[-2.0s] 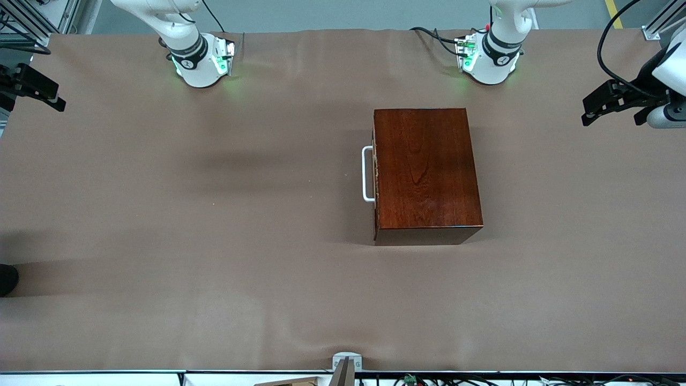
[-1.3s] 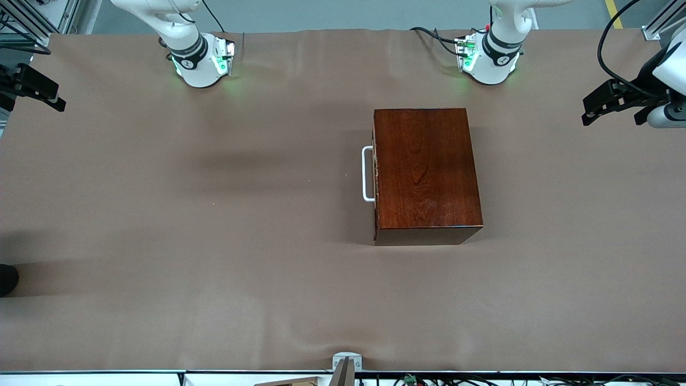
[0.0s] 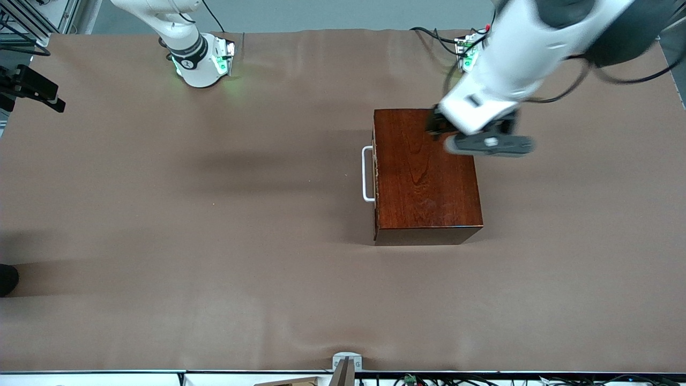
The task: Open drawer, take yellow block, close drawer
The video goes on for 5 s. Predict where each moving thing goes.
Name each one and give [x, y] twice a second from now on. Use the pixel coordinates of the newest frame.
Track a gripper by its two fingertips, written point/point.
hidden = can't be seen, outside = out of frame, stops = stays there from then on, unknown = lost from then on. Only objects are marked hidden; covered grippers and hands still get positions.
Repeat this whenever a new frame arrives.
wooden drawer with white handle: [416, 175] [416, 175] [416, 175] [416, 175] [416, 175] [407, 175] [398, 175] [384, 175] [376, 175] stops
yellow block: hidden hidden hidden hidden hidden hidden [376, 166] [365, 166] [357, 166] stops
robot's left gripper: [432, 138]/[475, 141] [352, 155]/[390, 154] [325, 168]/[358, 164] [332, 172]/[362, 168] [338, 175]/[366, 170] [335, 175]/[363, 170] [317, 175]/[346, 170] [303, 176]/[333, 170] [295, 175]/[324, 170] [293, 175]/[322, 169] [293, 165]/[324, 157]

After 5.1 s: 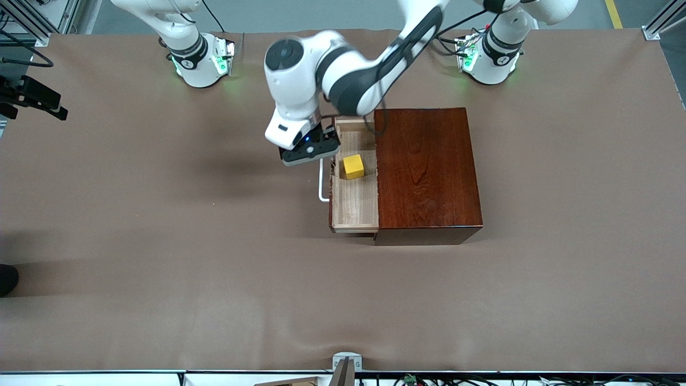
robot's left gripper: [296, 162]/[328, 154] [369, 143]/[409, 129] [475, 142]/[520, 128] [561, 144]/[608, 133] [608, 141]/[658, 135] [604, 133]/[653, 128] [608, 134]/[657, 130] [604, 134]/[653, 130] [592, 133]/[641, 131] stops
robot's right gripper: [18, 115]/[64, 116] [35, 118]/[77, 125] [73, 113]/[109, 128] [123, 112]/[156, 133] [170, 111]/[197, 138] [231, 115]/[250, 147] [269, 124]/[282, 156] [304, 138]/[312, 170] [331, 148]/[336, 179] [343, 149]/[347, 178] [351, 150]/[356, 178]

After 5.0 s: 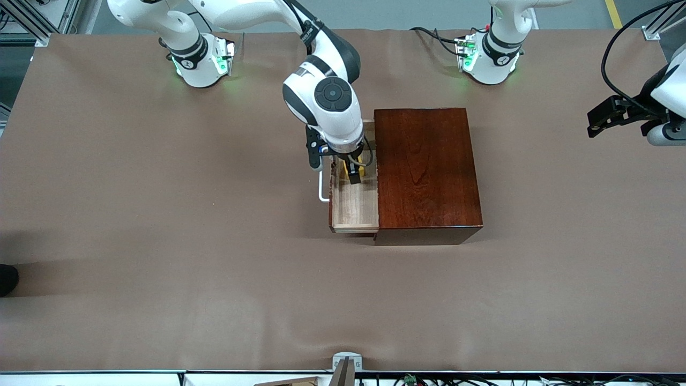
yellow block: [353, 166] [353, 166] [353, 166] [338, 168] [293, 165] [249, 161] [206, 159] [174, 162] [152, 172] [144, 184] [146, 189]
robot's left gripper: [591, 134]/[641, 132] [591, 134]/[641, 132] [591, 134]/[641, 132] [590, 134]/[639, 132] [588, 133]/[638, 132] [526, 129]/[574, 132] [397, 143]/[437, 145] [305, 165]/[339, 160] [275, 169]/[305, 161] [278, 180]/[303, 166] [293, 187]/[315, 169]
robot's right gripper: [351, 150]/[356, 178] [351, 160]/[354, 176] [350, 159]/[353, 176] [337, 163]/[340, 181] [292, 160]/[297, 179] [238, 152]/[250, 170] [192, 156]/[208, 170] [161, 159]/[178, 169] [142, 170]/[159, 176] [134, 184]/[150, 187] [137, 189]/[151, 192]

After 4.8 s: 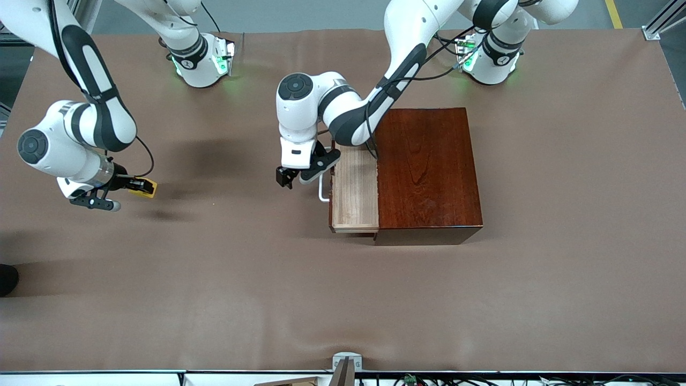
wooden drawer with white handle: [373, 175] [377, 175] [398, 175] [416, 175] stops
robot's left gripper: [290, 187]/[312, 170] [300, 188]/[321, 169] [326, 193]/[345, 171] [341, 198]/[358, 173] [337, 195]/[355, 171] [337, 188]/[362, 164] [402, 185]/[432, 160] [468, 174]/[503, 150] [534, 177]/[574, 156] [597, 162]/[643, 146] [638, 138]/outside
robot's right gripper: [134, 188]/[149, 190] [141, 190]/[156, 193] [136, 191]/[158, 195] [117, 182]/[144, 186] [91, 164]/[121, 167] [72, 152]/[107, 153] [45, 135]/[85, 136] [27, 114]/[73, 114] [23, 95]/[69, 96] [25, 92]/[68, 100] [34, 107]/[75, 117]

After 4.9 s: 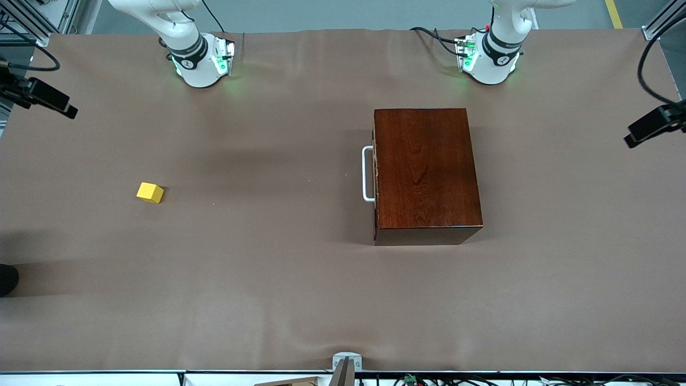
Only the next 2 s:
robot's left gripper: [631, 143]/[681, 128] [639, 121]/outside [619, 107]/[668, 98] [592, 106]/[641, 100] [585, 103]/[635, 102]
robot's right gripper: [33, 105]/[74, 114] [31, 116]/[72, 125] [28, 128]/[71, 136] [23, 127]/[66, 134] [23, 127]/[66, 134]

